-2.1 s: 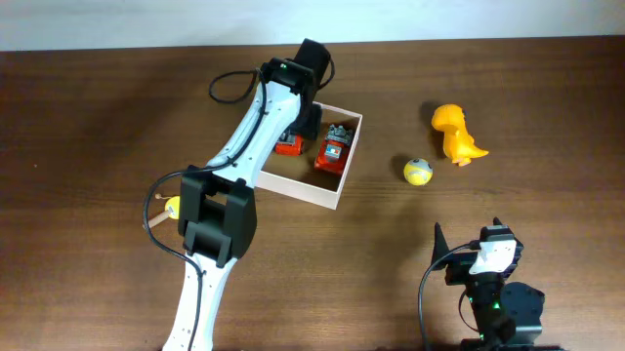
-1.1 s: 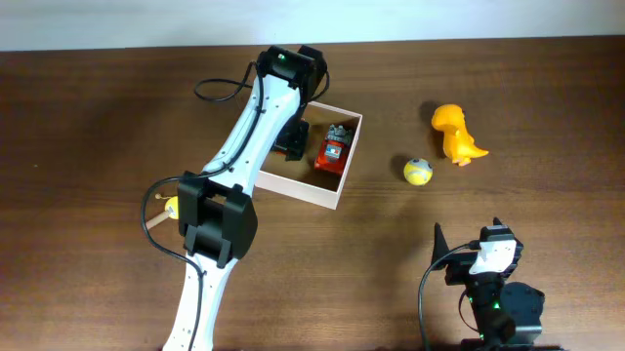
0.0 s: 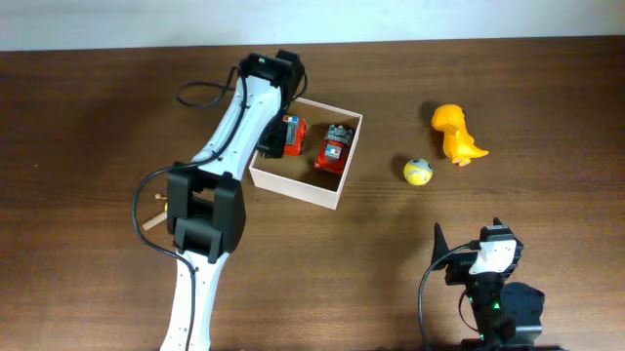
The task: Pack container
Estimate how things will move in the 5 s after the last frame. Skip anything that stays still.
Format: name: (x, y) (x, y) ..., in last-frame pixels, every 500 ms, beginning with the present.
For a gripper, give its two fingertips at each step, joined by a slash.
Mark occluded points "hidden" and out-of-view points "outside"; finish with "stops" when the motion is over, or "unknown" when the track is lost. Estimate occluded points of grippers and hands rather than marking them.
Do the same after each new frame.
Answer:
white cardboard box: (307, 149) (307, 151) (308, 154) (312, 153) (319, 147) stops
larger red toy truck: (334, 149) (334, 151) (334, 152) (337, 148) (343, 139) stops
robot's left gripper: (236, 149)/(266, 158) (243, 164)/(273, 169) (256, 174)/(287, 171) (264, 175)/(295, 169) (277, 170)/(306, 160) (275, 168)/(302, 160) (264, 133)/(294, 131) (309, 116)/(339, 129) (313, 122)/(341, 137) (312, 126)/(340, 141) (311, 138)/(338, 153)

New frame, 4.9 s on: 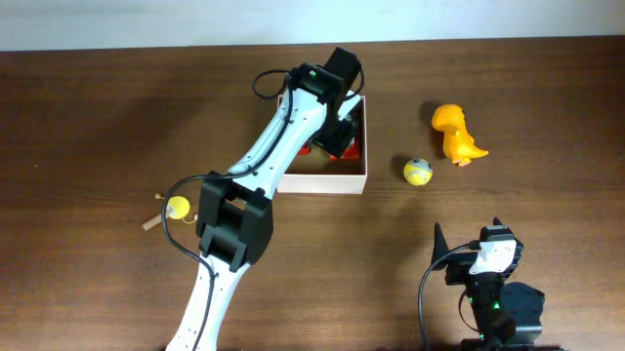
robot's left gripper: (312, 136)/(338, 151) (311, 135)/(338, 150) (314, 117)/(342, 133) (244, 87)/(282, 90) (142, 85)/(193, 78) (141, 195)/(196, 196) (120, 204)/(171, 209) (134, 191)/(175, 210) (142, 198)/(181, 219) (144, 207)/(182, 227) (159, 219)/(187, 234)

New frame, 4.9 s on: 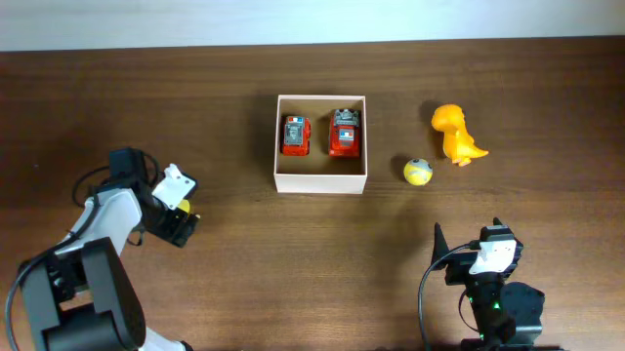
robot's left gripper: (154, 217)/(188, 234) (167, 222)/(184, 230) (174, 212)/(209, 227) (176, 207)/(211, 222) (175, 214)/(192, 221) (162, 210)/(180, 217) (166, 210)/(185, 212) (170, 206)/(184, 204) (165, 202)/(188, 203) (134, 197)/(175, 215) (132, 197)/(169, 222)

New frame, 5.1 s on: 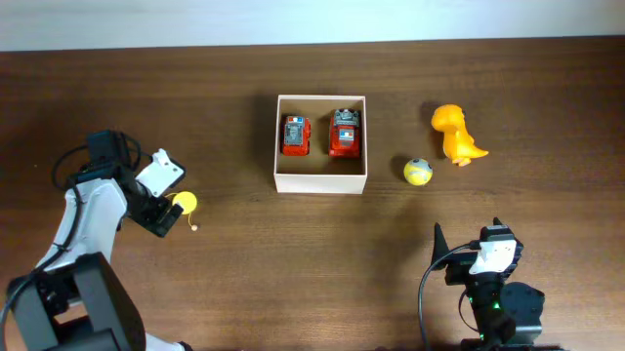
yellow rattle drum with wooden handle: (178, 209) (178, 209) (178, 209) (177, 208) (176, 207) (175, 207) (174, 206) (172, 202) (196, 174) (237, 130) (280, 97)
robot's left gripper: (136, 197)/(172, 222) (150, 209)/(182, 233) (156, 215)/(176, 229) (156, 220)/(177, 223) (161, 222)/(172, 221) (162, 223)/(173, 221) (166, 222)/(168, 222) (164, 219)/(168, 219) (164, 185)/(168, 186) (221, 144)/(225, 145) (280, 107)/(284, 108)

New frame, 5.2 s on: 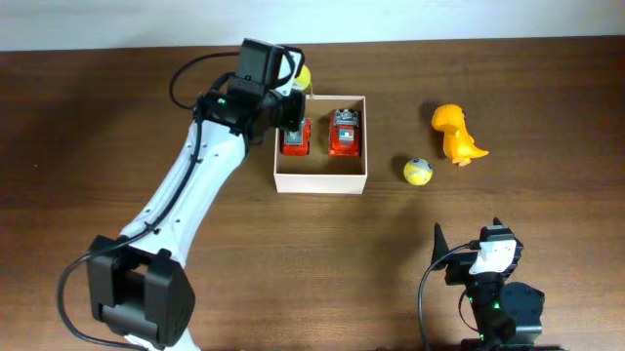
yellow rattle drum with wooden handle: (297, 87) (320, 98) (322, 106) (321, 117) (313, 131) stops
robot's left gripper: (291, 102)/(295, 103) (315, 113)/(319, 113) (318, 120)/(323, 121) (318, 131)/(322, 132) (303, 125)/(341, 130) (305, 125)/(338, 129) (310, 124)/(331, 127) (271, 93)/(310, 102) (158, 96)/(209, 93) (142, 101)/(193, 93) (143, 101)/(193, 93)

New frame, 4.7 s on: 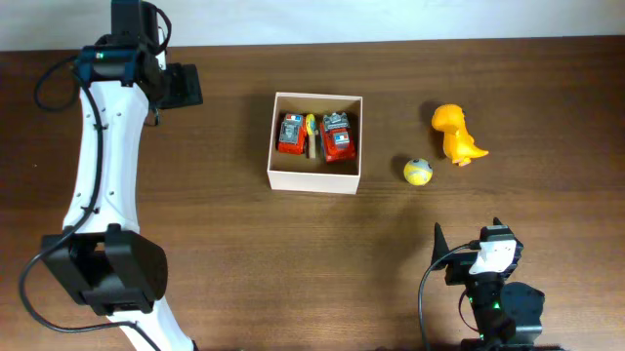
robot's right gripper: (437, 225)/(488, 220) (437, 225)/(488, 220) (443, 215)/(493, 213) (443, 190)/(494, 188) (415, 140)/(458, 142) (415, 167)/(459, 175) (409, 151)/(451, 155) (434, 137)/(481, 138) (435, 131)/(481, 130) (454, 139)/(494, 144) (446, 140)/(484, 145)

